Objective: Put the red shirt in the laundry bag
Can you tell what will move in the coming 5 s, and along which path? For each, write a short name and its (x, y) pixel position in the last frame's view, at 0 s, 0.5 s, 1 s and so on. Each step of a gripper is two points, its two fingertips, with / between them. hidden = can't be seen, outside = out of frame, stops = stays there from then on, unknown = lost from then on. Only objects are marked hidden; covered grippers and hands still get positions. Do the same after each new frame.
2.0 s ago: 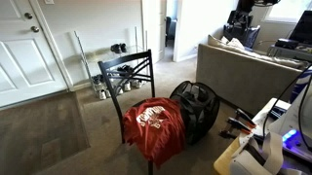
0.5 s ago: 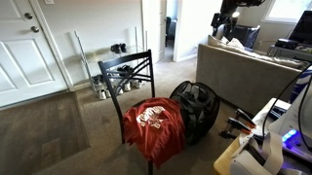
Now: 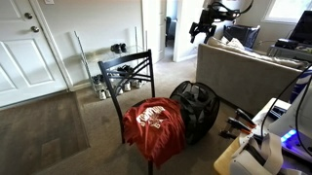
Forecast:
gripper: (204, 44)/(192, 43) (198, 51)/(186, 51) (197, 52)/(185, 52) (191, 56)/(179, 56) (176, 74)/(165, 74) (169, 80)/(158, 81) (164, 80)/(154, 80) (164, 86)/(154, 87) (165, 91)/(155, 92) (165, 91)/(155, 92) (162, 97)/(152, 98)

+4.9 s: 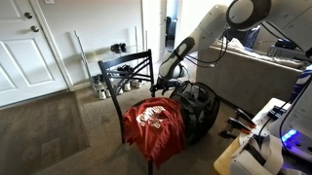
red shirt: (155, 128) (155, 128) (155, 128) (155, 128) (156, 128) (156, 128) (157, 128) (157, 126) (160, 120) (162, 115) (165, 110)
gripper: (162, 95)/(152, 96) (164, 103)/(155, 105) (167, 107)/(158, 111) (166, 110)/(159, 113) (162, 111)/(159, 111) (157, 110)/(157, 110) (153, 101)/(153, 101) (157, 95)/(157, 95) (157, 70)/(157, 70) (164, 76)/(163, 76) (176, 83)/(175, 83)

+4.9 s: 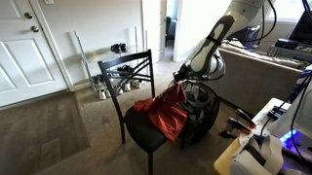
red shirt: (165, 110) (170, 109) (174, 108) (177, 107) (177, 107) (177, 101) (182, 66) (191, 63) (196, 64) (205, 63) (204, 61)
gripper: (175, 83)/(174, 83) (178, 71)/(177, 71) (181, 66)/(181, 66) (175, 77)/(175, 77) (175, 76)/(174, 76) (176, 64)/(176, 64) (189, 31)/(189, 30) (196, 19)/(195, 19) (205, 24)/(205, 24) (208, 25)/(208, 25) (211, 24)/(211, 24)

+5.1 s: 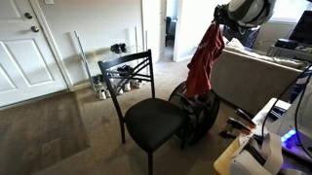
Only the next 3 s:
red shirt: (204, 61) (204, 57) (200, 57) (204, 60) (204, 63) (198, 70) (189, 91)
gripper: (212, 23)/(212, 22) (211, 19)/(210, 19) (209, 20)/(208, 20) (210, 22)/(208, 19) (212, 26)/(206, 18) (203, 33)/(194, 23) (215, 36)/(206, 27)

